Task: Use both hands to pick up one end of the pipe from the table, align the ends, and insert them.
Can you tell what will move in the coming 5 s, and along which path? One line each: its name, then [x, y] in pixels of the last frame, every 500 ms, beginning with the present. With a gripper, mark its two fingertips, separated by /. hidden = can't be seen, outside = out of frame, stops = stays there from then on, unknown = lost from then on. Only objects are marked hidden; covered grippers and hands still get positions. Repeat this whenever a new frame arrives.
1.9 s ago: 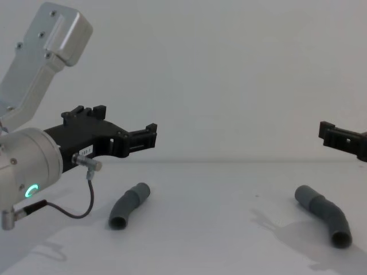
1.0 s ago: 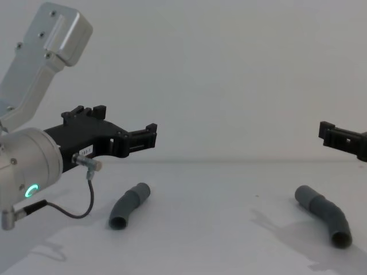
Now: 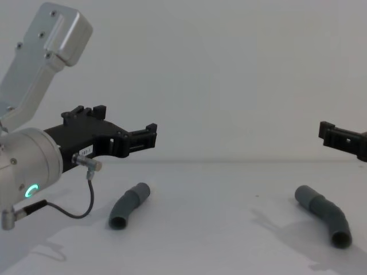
left gripper: [153, 134]/[102, 113] [153, 134]/[102, 113] [153, 134]/[102, 113] [153, 134]/[102, 113] [153, 142]/[102, 122] [151, 157]/[100, 138] [142, 169]/[93, 150] [139, 176]/[92, 159] [138, 182]/[93, 168] [140, 184]/[97, 172] [146, 184]/[105, 173]

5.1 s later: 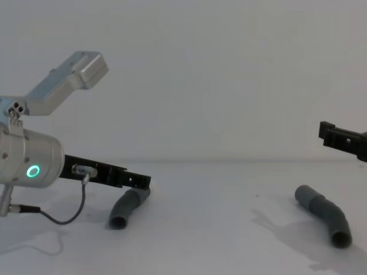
left gripper: [147, 183]/[106, 174] [150, 189]/[111, 179] [153, 194]/[115, 184] [156, 198]/[119, 188] [155, 198]/[121, 189] [151, 196]/[127, 190] [146, 195]/[132, 191] stops
right gripper: [323, 131]/[366, 121] [323, 131]/[366, 121] [323, 131]/[366, 121] [323, 131]/[366, 121] [323, 131]/[366, 121] [323, 131]/[366, 121] [323, 132]/[366, 121] [323, 133]/[366, 123] [323, 151]/[366, 140] [326, 179]/[366, 166] [327, 197]/[366, 183]

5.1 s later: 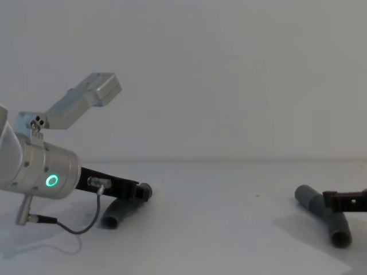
gray corrugated pipe with white connector: [128, 204] [128, 204] [128, 204] [128, 204] [128, 204] [129, 204] [129, 204] [130, 204] [136, 196] [142, 188] [148, 180]
gray corrugated pipe with open socket: [326, 214] [326, 214] [326, 214] [326, 214] [326, 214] [327, 213] [329, 213] [331, 212] [333, 208] [334, 204] [335, 200]
left gripper: [145, 195]/[134, 191] [145, 195]/[134, 191] [145, 195]/[134, 191] [145, 195]/[134, 191] [145, 195]/[134, 191] [145, 195]/[134, 191] [146, 195]/[134, 191] [146, 195]/[135, 191] [154, 189]/[142, 182] [162, 184]/[150, 173] [170, 178]/[158, 164]
right gripper: [327, 201]/[366, 186] [319, 214]/[364, 199] [309, 214]/[351, 202] [306, 215]/[344, 204] [308, 218]/[340, 207] [313, 218]/[339, 208] [319, 218]/[338, 209] [325, 217]/[337, 210] [327, 214]/[341, 206] [330, 212]/[345, 202] [332, 209]/[349, 198]

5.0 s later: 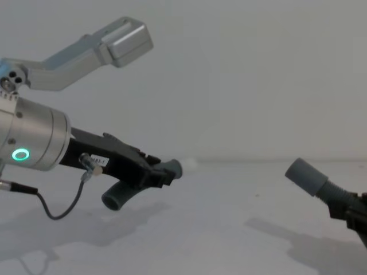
gray corrugated pipe with white connector: [148, 180] [160, 169] [172, 160] [179, 159] [184, 159] [190, 160] [191, 151] [196, 148] [204, 151] [205, 155] [200, 160]
gray corrugated pipe with open socket: [335, 200] [337, 190] [332, 196] [329, 197] [326, 195] [324, 194] [323, 198] [320, 197] [318, 189] stops
left gripper: [170, 178]/[158, 164] [185, 167]/[173, 151] [197, 159]/[186, 143] [203, 158]/[194, 142] [208, 158]/[201, 143] [213, 159]/[208, 143] [214, 149]/[208, 134] [218, 146]/[212, 131] [225, 149]/[219, 134] [225, 154]/[220, 138] [219, 158]/[216, 143]
right gripper: [332, 209]/[349, 198] [332, 199]/[350, 188] [324, 204]/[342, 191] [321, 205]/[339, 191] [319, 204]/[337, 190] [317, 203]/[335, 188] [317, 209]/[335, 192] [312, 206]/[331, 190] [309, 198]/[328, 183] [309, 195]/[329, 181] [311, 194]/[330, 181]

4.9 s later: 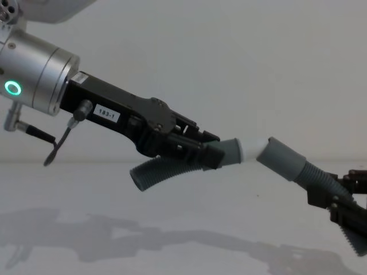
gray corrugated pipe with white connector: [200, 160] [198, 158] [202, 155] [202, 158] [201, 163] [198, 167] [197, 168] [195, 166] [190, 166] [186, 167] [181, 168]
gray corrugated pipe with open socket: [318, 187] [318, 187] [323, 190] [327, 192] [330, 189] [335, 182] [343, 175] [348, 190] [341, 184] [337, 173] [332, 163]
left gripper: [220, 159]/[216, 143] [217, 156]/[215, 142] [221, 154]/[220, 140] [221, 156]/[222, 143] [219, 161]/[221, 147] [213, 162]/[216, 150] [211, 163]/[213, 150] [209, 161]/[212, 147] [204, 161]/[207, 148] [200, 164]/[204, 150] [196, 166]/[201, 151]
right gripper: [311, 194]/[330, 181] [313, 195]/[331, 181] [315, 201]/[334, 183] [320, 206]/[339, 187] [323, 203]/[341, 184] [329, 196]/[346, 176] [336, 194]/[353, 169] [340, 210]/[354, 182] [334, 201]/[347, 174] [329, 189]/[342, 164] [325, 178]/[338, 153]

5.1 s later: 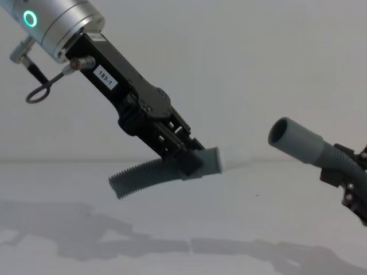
gray corrugated pipe with white connector: [180, 168] [181, 166] [182, 165] [186, 164] [189, 165] [189, 167] [189, 169] [189, 168] [189, 169] [191, 172] [193, 174]
gray corrugated pipe with open socket: [331, 161] [329, 164] [327, 167] [325, 170] [324, 171] [324, 169] [324, 168] [324, 171] [323, 175] stops
left gripper: [196, 167]/[200, 151] [196, 165]/[200, 150] [196, 163]/[201, 149] [201, 163]/[205, 150] [204, 164]/[207, 151] [204, 166]/[207, 153] [204, 167]/[207, 154] [204, 167]/[207, 154] [204, 168]/[207, 156] [205, 170]/[208, 158] [207, 172]/[210, 160]
right gripper: [324, 175]/[337, 151] [321, 176]/[333, 153] [317, 176]/[329, 155] [315, 178]/[326, 158] [315, 178]/[326, 158] [314, 176]/[326, 156] [314, 175]/[326, 155] [313, 178]/[325, 157] [312, 182]/[323, 162] stops

